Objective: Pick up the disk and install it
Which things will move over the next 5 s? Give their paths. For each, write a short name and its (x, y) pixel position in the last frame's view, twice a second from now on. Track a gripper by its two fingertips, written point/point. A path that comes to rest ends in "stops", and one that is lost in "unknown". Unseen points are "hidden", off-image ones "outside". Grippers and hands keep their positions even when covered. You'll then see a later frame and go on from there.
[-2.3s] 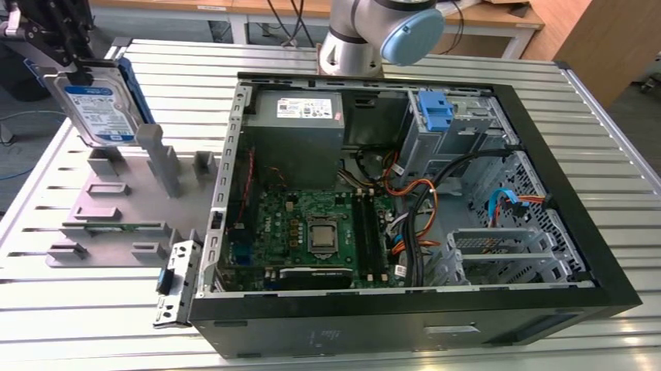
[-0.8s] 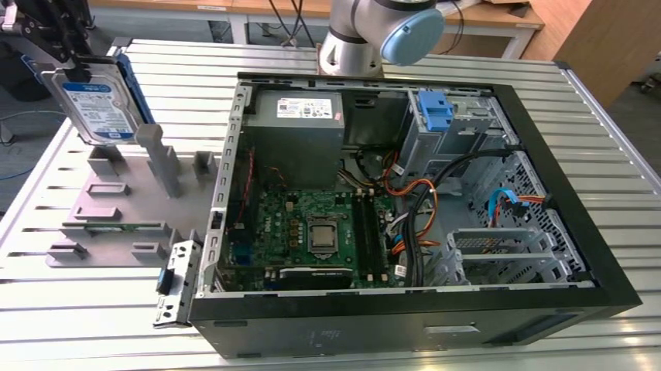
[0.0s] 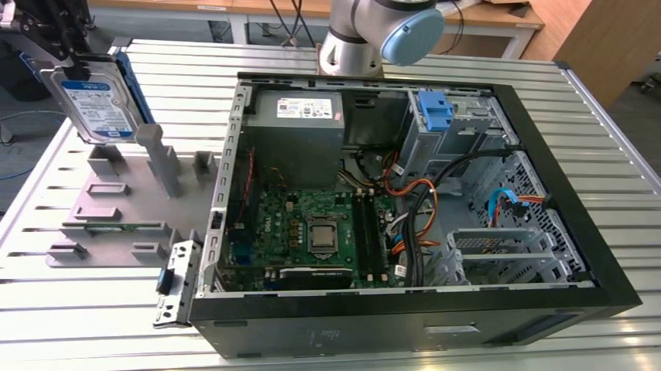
hard disk in blue caddy: (94, 97) (94, 97) (94, 97) (93, 96) (93, 95) (92, 93) (91, 91) (90, 89) stops
gripper: (91, 67)/(83, 78) (91, 66)/(83, 78) (91, 66)/(83, 78) (90, 66)/(82, 77) (90, 65)/(82, 77) (89, 64)/(81, 76) (88, 61)/(79, 73) (86, 58)/(78, 70) (85, 55)/(76, 67) stops

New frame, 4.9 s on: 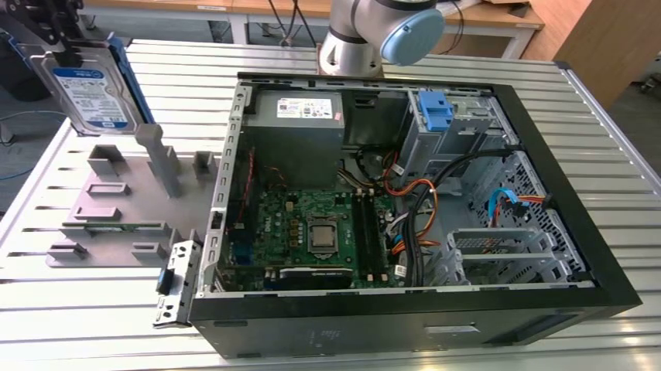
hard disk in blue caddy: (87, 86) (86, 84) (86, 83) (85, 82) (85, 81) (84, 79) (83, 77) (82, 76) (81, 73) (76, 65) (71, 57)
gripper: (83, 53)/(75, 65) (83, 53)/(75, 64) (82, 51)/(74, 63) (82, 50)/(73, 62) (81, 49)/(73, 61) (80, 47)/(71, 59) (80, 47)/(71, 59) (79, 45)/(70, 57) (76, 39)/(67, 51) (71, 31)/(62, 43) (66, 21)/(56, 33)

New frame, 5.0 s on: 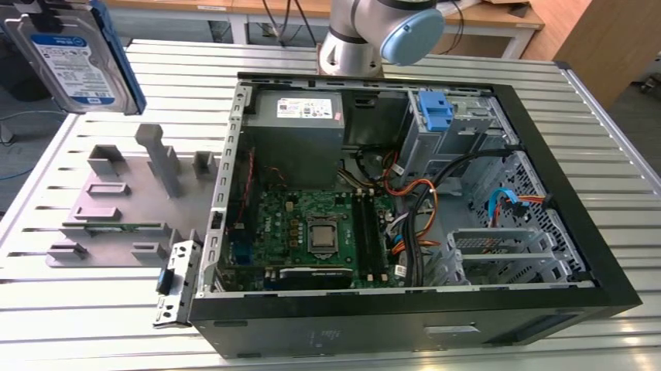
hard disk in blue caddy: (71, 57) (67, 49) (64, 41) (61, 34) (58, 28) (56, 25) (54, 22) (52, 18) (52, 16) stops
gripper: (66, 21)/(56, 33) (60, 11)/(50, 23) (55, 1)/(44, 13) outside/(38, 2) outside outside outside outside outside outside outside

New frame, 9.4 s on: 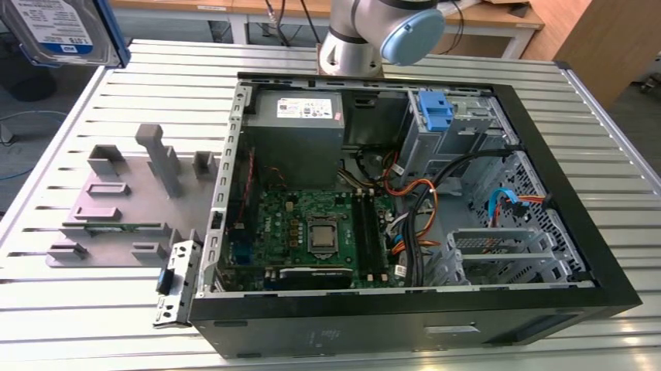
hard disk in blue caddy: (49, 3) (49, 3) (49, 2) (50, 2) (51, 2) (53, 2) (55, 2) (58, 3) (61, 3) stops

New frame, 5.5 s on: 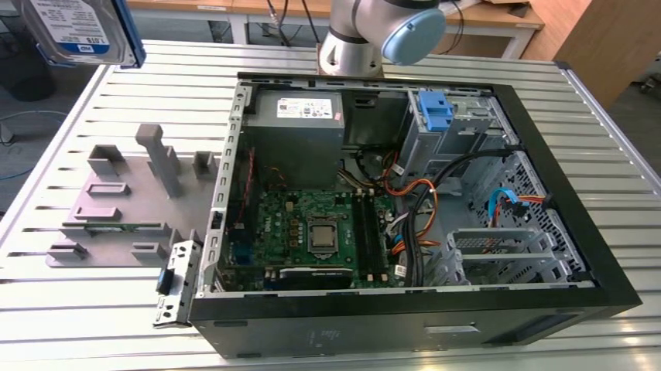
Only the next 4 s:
hard disk in blue caddy: (65, 3) (73, 3) (80, 3) (88, 3) (96, 4) (100, 4) (103, 4) (107, 4) (110, 4)

